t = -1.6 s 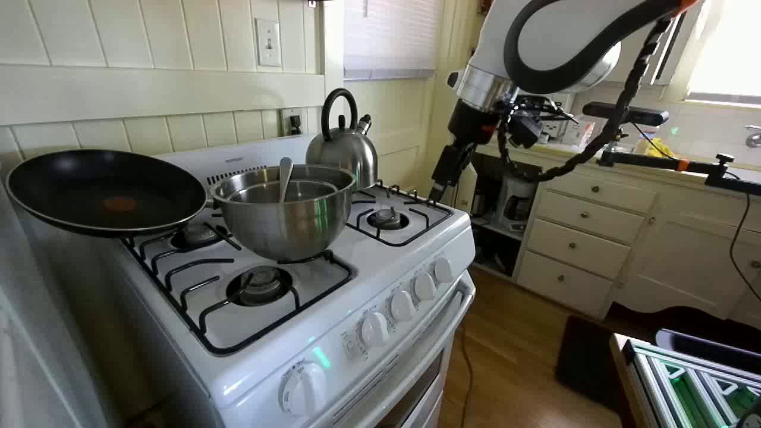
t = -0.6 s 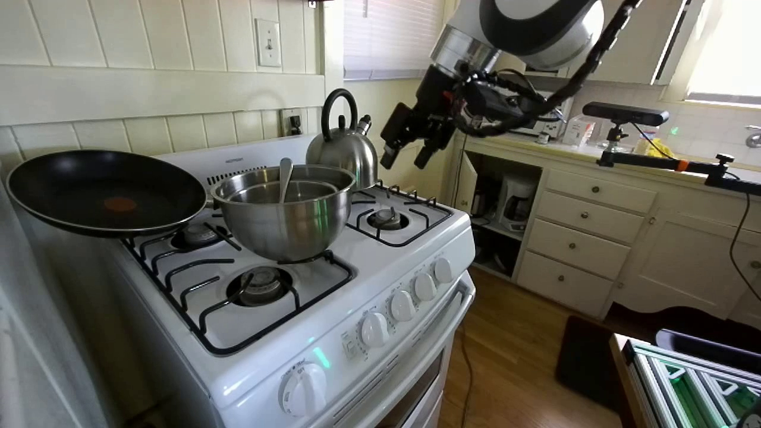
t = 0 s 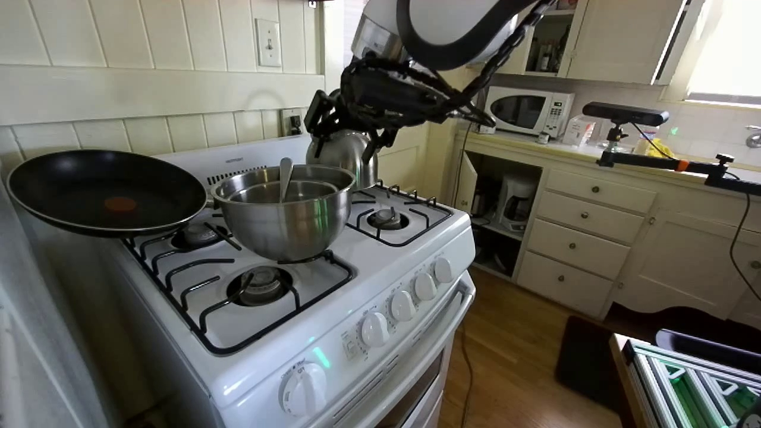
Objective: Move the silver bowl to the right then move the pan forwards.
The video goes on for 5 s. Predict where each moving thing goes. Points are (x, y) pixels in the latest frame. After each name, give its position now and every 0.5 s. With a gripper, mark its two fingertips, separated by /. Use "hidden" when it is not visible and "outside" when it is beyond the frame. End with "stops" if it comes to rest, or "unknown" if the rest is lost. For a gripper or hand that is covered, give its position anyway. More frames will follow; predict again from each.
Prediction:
silver bowl with spoon: (284, 212) (285, 211) (284, 209) (291, 197) (323, 173) (363, 168) (386, 162) (408, 156) (411, 154) (399, 162) (392, 171)
gripper: (363, 161)/(317, 154) (362, 184)/(325, 184) (346, 189)/(334, 189) (344, 173)/(336, 173) (380, 158)/(374, 157) (423, 158)/(417, 155) (472, 149)/(466, 146) (477, 156)/(471, 152) (458, 157)/(452, 154) (440, 171)/(435, 168) (438, 174)/(430, 169)

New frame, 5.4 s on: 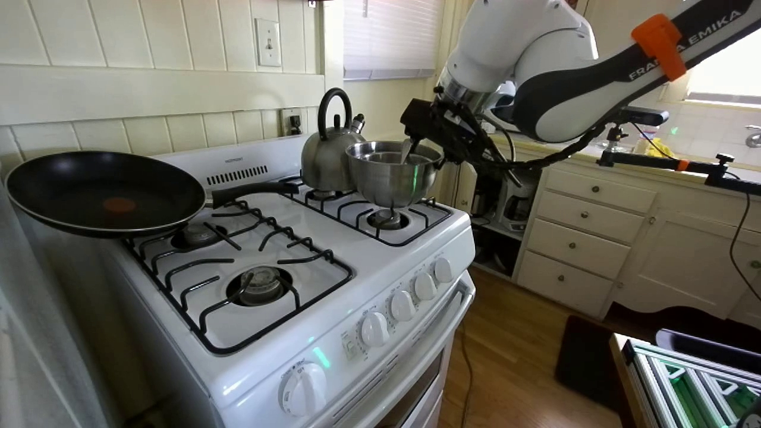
gripper: (438, 166)/(414, 152) (454, 139)/(416, 118) (416, 106)/(374, 76) (330, 113)/(283, 75) (316, 131)/(268, 94) (276, 154)/(233, 118) (242, 172)/(195, 142) (228, 179)/(179, 152) (226, 197)/(181, 172) (202, 200)/(156, 171) (210, 207)/(167, 180)

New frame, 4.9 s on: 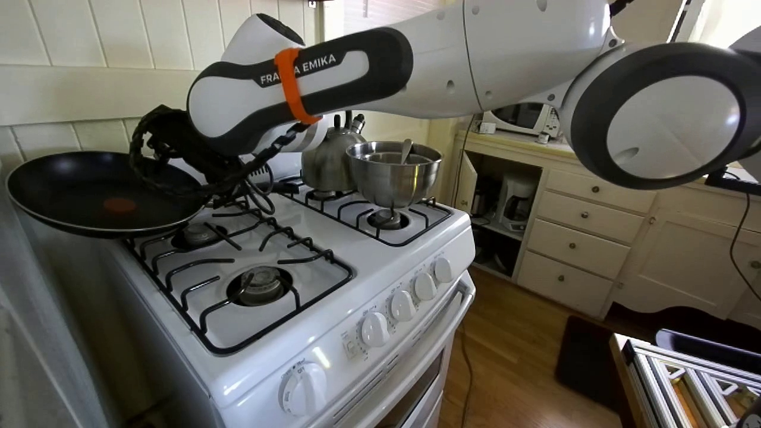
black frying pan: (119, 194) (119, 194) (117, 192) (116, 191) (118, 181) (120, 170) (123, 160) (160, 132) (215, 116) (228, 122) (225, 135)
gripper: (205, 200)/(161, 171) (221, 217)/(180, 192) (208, 228)/(171, 207) (193, 217)/(180, 210) (189, 207)/(181, 202) (192, 170)/(188, 168) (198, 153)/(194, 152) (230, 132)/(227, 130) (273, 128)/(270, 125) (300, 131)/(297, 128) (297, 145)/(294, 142)

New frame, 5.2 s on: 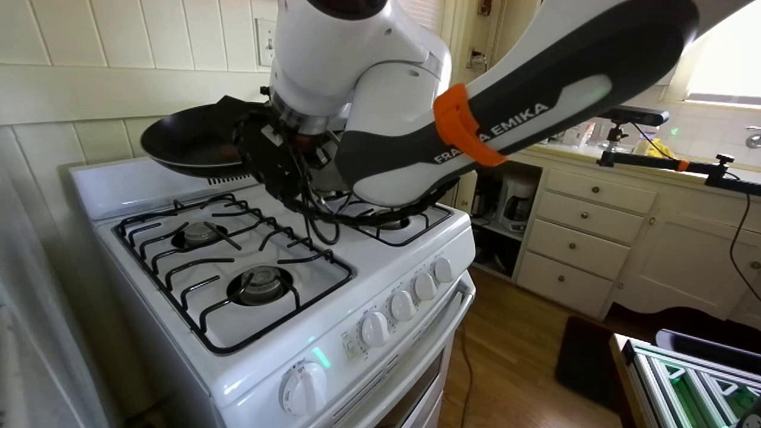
black frying pan: (224, 140) (218, 146) (217, 153) (241, 165) (264, 178) (284, 193) (298, 210) (286, 232) (276, 246) (249, 247) (236, 245)
gripper: (289, 157)/(287, 154) (279, 170)/(276, 167) (284, 173)/(281, 170) (284, 175)/(281, 173) (315, 193)/(312, 190) (350, 221)/(347, 218) (367, 233)/(364, 230) (360, 247)/(357, 244) (351, 263)/(347, 260) (327, 264)/(323, 261) (316, 261)/(312, 258)

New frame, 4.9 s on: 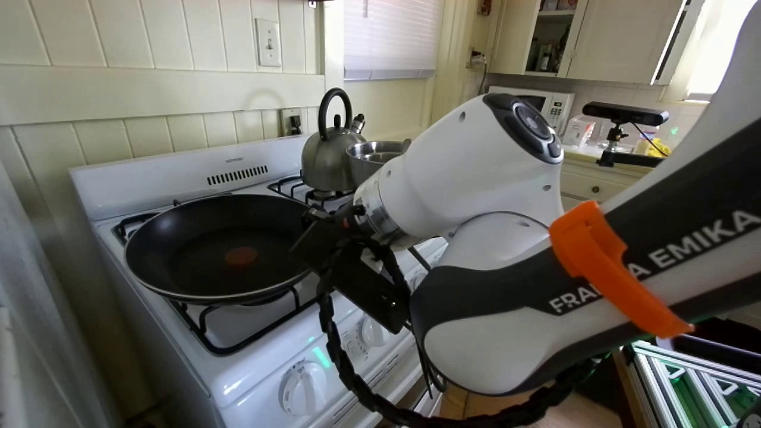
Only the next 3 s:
gripper: (317, 262)/(313, 259) (316, 259)/(301, 247) (337, 269)/(297, 239) (392, 238)/(358, 198) (432, 171)/(418, 118) (432, 166)/(419, 112) (460, 103)/(465, 49)

